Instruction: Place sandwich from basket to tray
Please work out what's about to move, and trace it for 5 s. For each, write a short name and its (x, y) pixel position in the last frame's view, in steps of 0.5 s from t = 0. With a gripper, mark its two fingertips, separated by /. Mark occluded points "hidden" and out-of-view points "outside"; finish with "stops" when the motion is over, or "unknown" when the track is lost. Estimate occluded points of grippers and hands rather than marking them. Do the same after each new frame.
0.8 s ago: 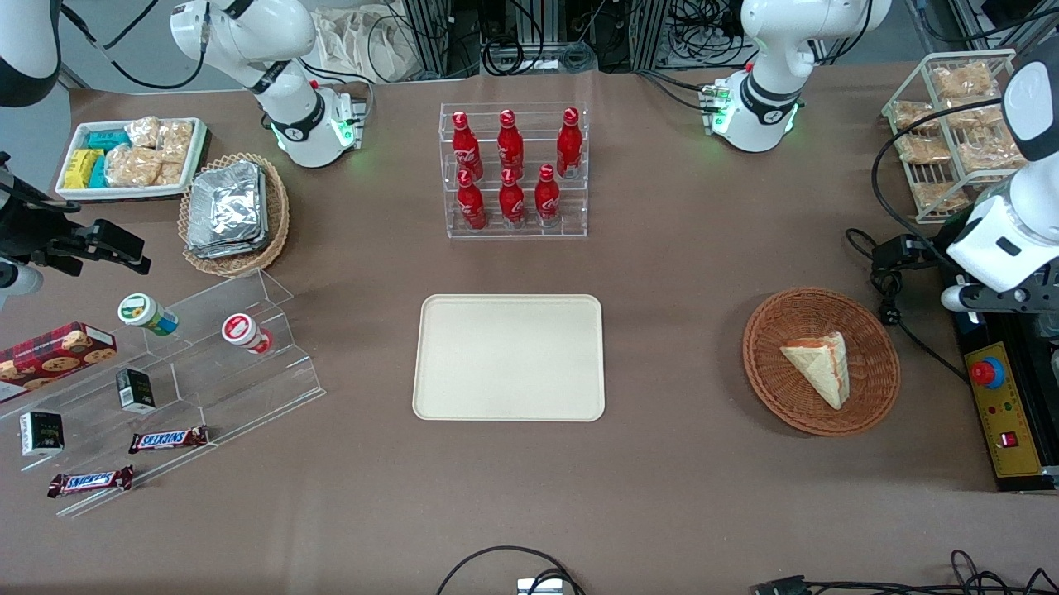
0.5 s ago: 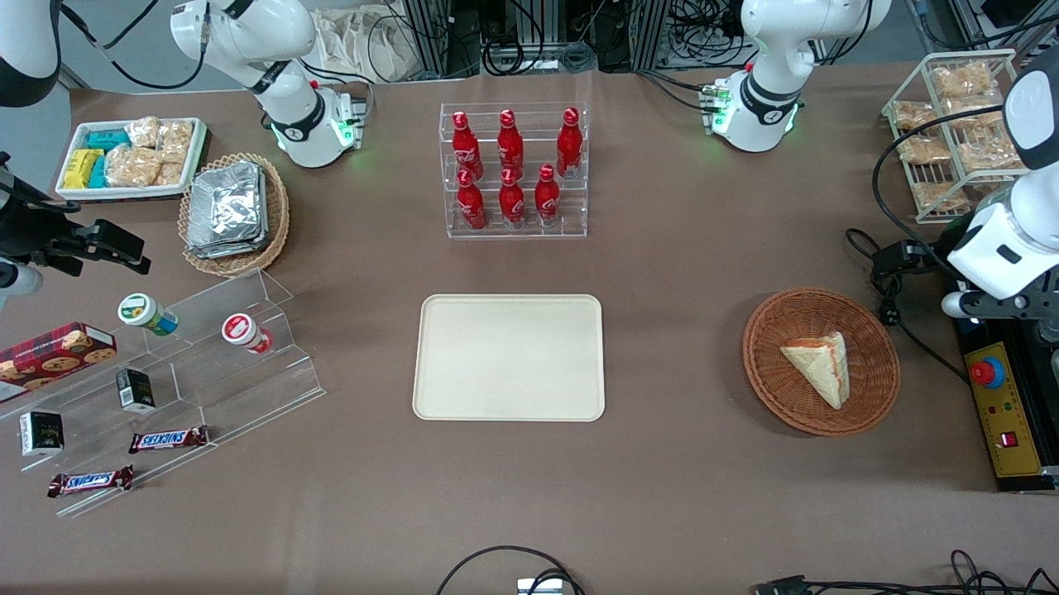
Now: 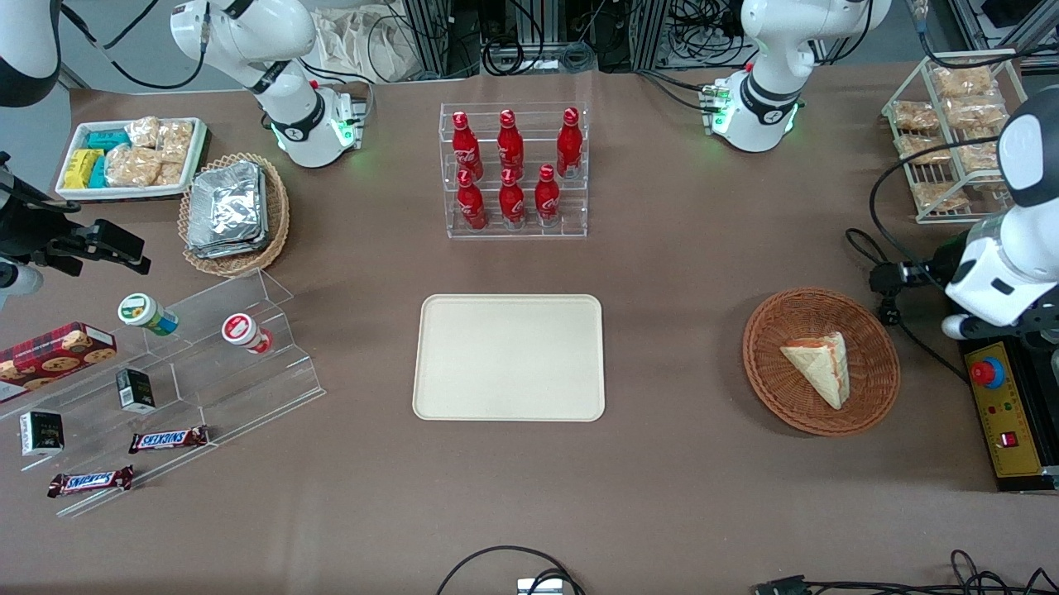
triangular sandwich: (821, 367) (821, 367) (821, 367) (821, 367) (773, 361) (715, 353) (657, 346) (620, 364) (583, 382) (568, 390) (568, 390)
gripper: (875, 287)/(932, 277) (846, 334)/(887, 310) (826, 353)/(860, 326) (811, 366)/(842, 339) (811, 367)/(825, 354) (801, 342)/(811, 336) (656, 318)/(667, 316) (561, 361)/(571, 359) (561, 376)/(579, 374) (567, 364)/(615, 358) (663, 360)/(715, 340)

